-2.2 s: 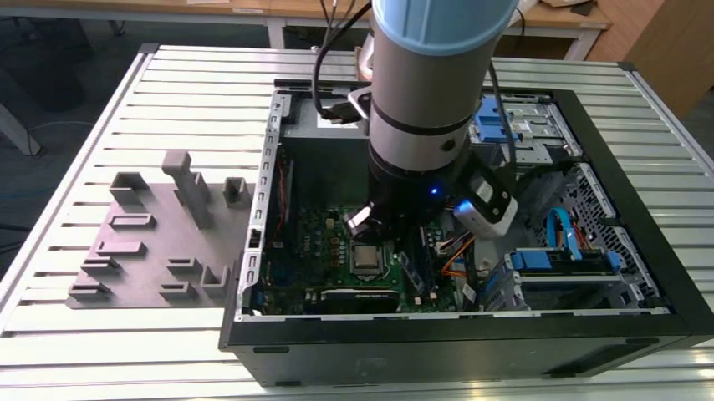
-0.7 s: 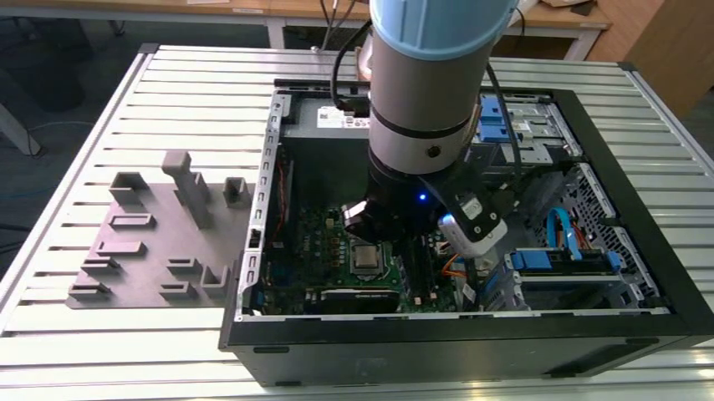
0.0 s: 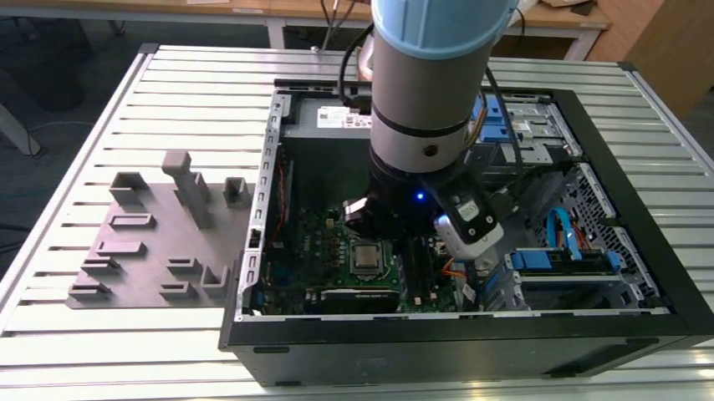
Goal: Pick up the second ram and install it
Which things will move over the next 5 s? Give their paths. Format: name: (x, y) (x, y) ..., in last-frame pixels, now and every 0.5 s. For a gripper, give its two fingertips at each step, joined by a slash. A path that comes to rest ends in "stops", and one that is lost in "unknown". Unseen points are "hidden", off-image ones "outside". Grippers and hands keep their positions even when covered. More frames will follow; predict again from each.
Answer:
gripper: (398, 246)/(397, 246) (399, 241)/(399, 241) (402, 240)/(401, 240) (403, 241)/(402, 241) (409, 241)/(408, 241) (410, 239)/(410, 239) (411, 241)/(411, 241) stops

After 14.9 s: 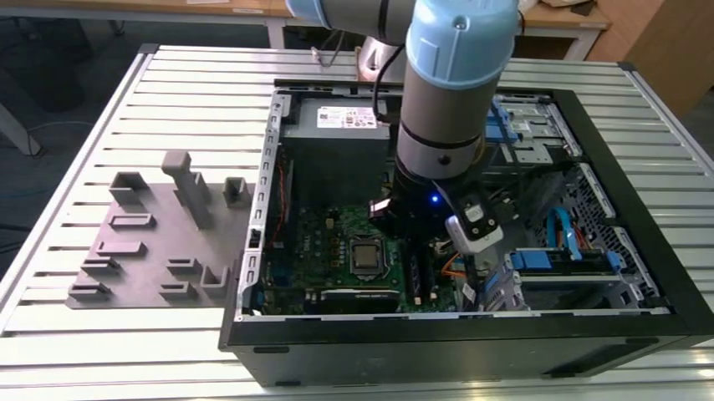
gripper: (417, 247)/(411, 247) (420, 238)/(414, 239) (417, 231)/(417, 231) (416, 226)/(416, 226) (416, 225)/(416, 225) (416, 225)/(416, 225) (416, 225)/(416, 225) (414, 225)/(414, 225) (412, 222)/(412, 222) (409, 215)/(409, 215) (408, 214)/(408, 214)

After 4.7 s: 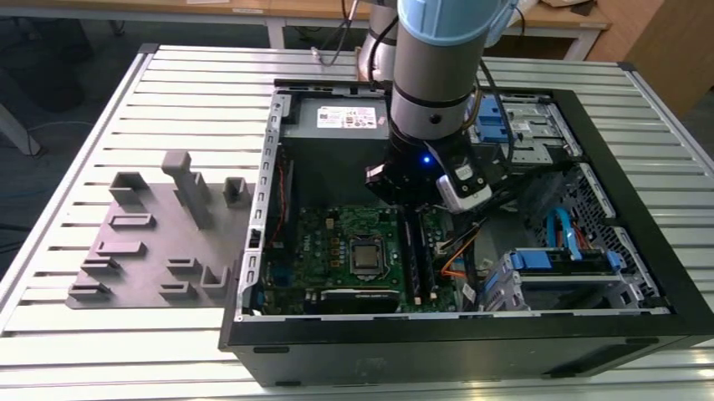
gripper: (408, 214)/(408, 214) (408, 215)/(408, 215) (408, 215)/(408, 215) (409, 215)/(409, 215) (410, 225)/(410, 225) (411, 236)/(411, 236) (413, 247)/(413, 247) (414, 259)/(414, 259) stops

